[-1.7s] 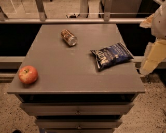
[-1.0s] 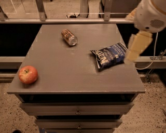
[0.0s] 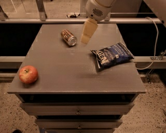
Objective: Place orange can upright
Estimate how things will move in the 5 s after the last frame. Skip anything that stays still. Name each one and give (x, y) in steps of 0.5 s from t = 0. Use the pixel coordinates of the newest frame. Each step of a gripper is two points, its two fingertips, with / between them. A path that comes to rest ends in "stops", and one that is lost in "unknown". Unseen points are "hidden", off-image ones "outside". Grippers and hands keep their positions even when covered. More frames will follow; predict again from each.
orange soda can: (69, 37) (70, 37) (70, 37) (70, 37) (70, 37) (70, 37) (70, 37) (70, 37) (71, 36) (71, 36) (72, 33)
robot gripper: (83, 44)/(90, 12) (70, 44)/(80, 15) (59, 43)/(73, 19) (53, 41)/(71, 21) (55, 40)/(74, 23) (56, 40)/(77, 25) (56, 40)/(78, 26) (58, 41)/(77, 27) (62, 40)/(75, 30) (65, 39)/(74, 31) (65, 36)/(74, 29)

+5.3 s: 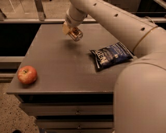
orange soda can: (73, 32) (69, 37) (65, 37) (62, 35) (59, 32) (55, 32) (51, 32) (50, 36) (51, 38) (53, 41) (52, 43)
robot gripper: (65, 34)/(74, 26) (61, 39)/(69, 31) (57, 38)/(65, 31) (53, 35)/(62, 28) (50, 32)/(59, 25) (46, 32)/(57, 24) (43, 31)/(54, 23) (42, 35)/(54, 26) (43, 37)/(55, 29) (44, 39)/(56, 32) (44, 42)/(56, 34)

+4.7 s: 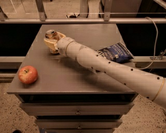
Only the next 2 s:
robot gripper: (45, 40)/(56, 33) (43, 42)/(56, 35) (46, 48)/(65, 35) (55, 51)/(80, 31) (76, 44)/(99, 22)

